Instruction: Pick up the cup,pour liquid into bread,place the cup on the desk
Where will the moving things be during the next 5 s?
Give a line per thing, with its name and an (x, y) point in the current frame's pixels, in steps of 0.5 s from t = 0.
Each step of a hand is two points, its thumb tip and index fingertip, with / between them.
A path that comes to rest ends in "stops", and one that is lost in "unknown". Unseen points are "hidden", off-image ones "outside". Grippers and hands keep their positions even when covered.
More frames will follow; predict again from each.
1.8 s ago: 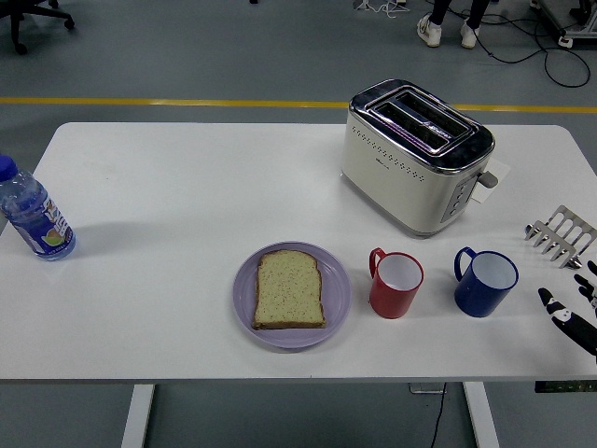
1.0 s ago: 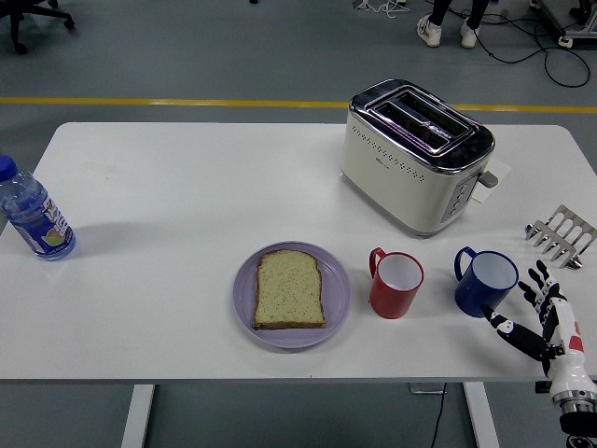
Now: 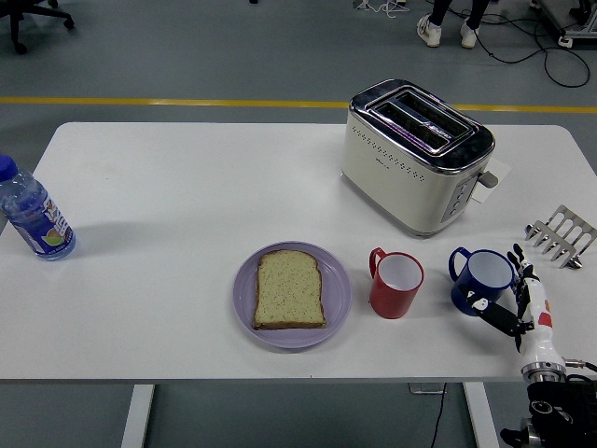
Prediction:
blue mug: (481, 282) (481, 282) (481, 282) (482, 281) (487, 279) (495, 275) (504, 265) (507, 231) (478, 192) (434, 180) (411, 171)
black and white robot hand: (460, 286)/(516, 245) (456, 283)/(512, 245) (453, 281)/(509, 246) (453, 279)/(506, 247) (461, 275)/(510, 252) (472, 268)/(521, 259) (479, 258)/(530, 250) (479, 229)/(535, 211) (446, 197)/(505, 163) (404, 190)/(457, 145) (382, 186)/(425, 133)

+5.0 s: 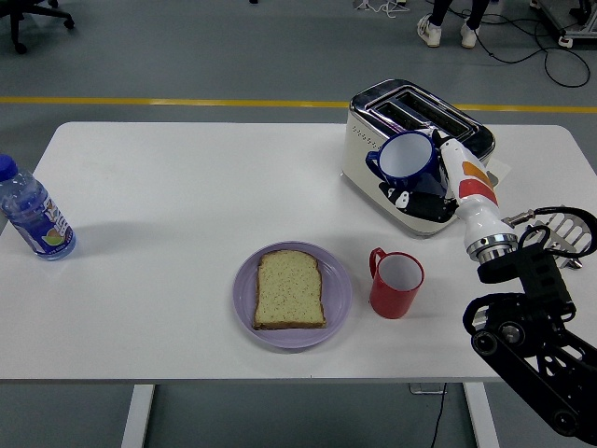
blue mug: (411, 171) (385, 175) (364, 187) (340, 199) (333, 209) (330, 207) (359, 168) (403, 163) (456, 158) (523, 167) (547, 204)
black and white robot hand: (382, 186)/(425, 133) (363, 197)/(388, 138) (350, 212)/(350, 157) (335, 227)/(312, 176) (331, 237)/(303, 194) (330, 234)/(300, 194) (347, 192)/(343, 139) (377, 180)/(413, 125) (426, 166)/(482, 127) (497, 167)/(557, 147) (521, 201)/(581, 185)

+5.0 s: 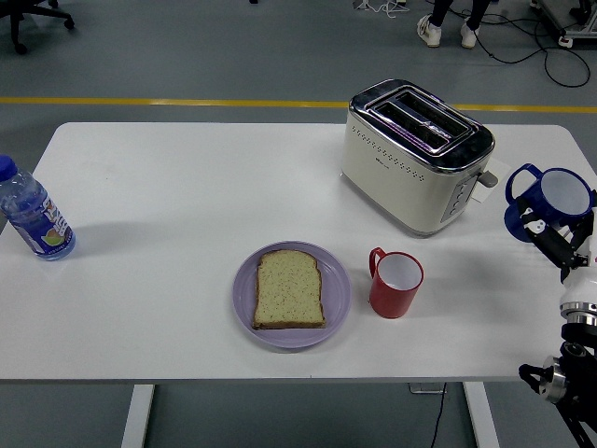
blue mug: (547, 204) (527, 243) (515, 259) (508, 266) (502, 270) (496, 275) stops
black and white robot hand: (521, 201)/(581, 185) (502, 239)/(558, 227) (489, 254)/(544, 242) (482, 262)/(535, 248) (476, 266)/(528, 252) (469, 271)/(523, 255) (465, 274)/(512, 246) (466, 272)/(515, 236) (468, 273)/(521, 230) (468, 265)/(523, 219) (466, 235)/(528, 182)

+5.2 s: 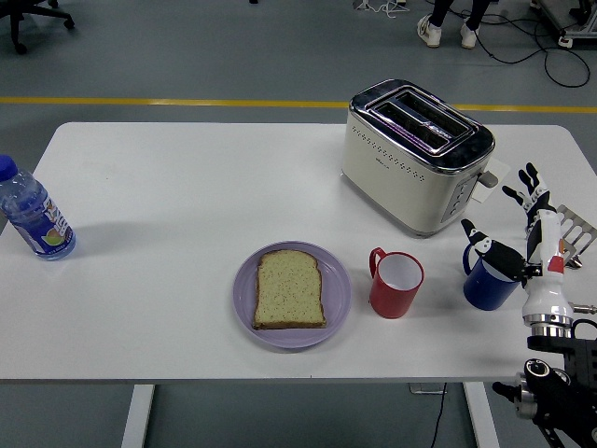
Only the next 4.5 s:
black and white robot hand: (465, 222)/(530, 165) (576, 197)/(591, 154) (595, 208)/(595, 151) (595, 218)/(595, 161) (595, 225)/(595, 169) stops

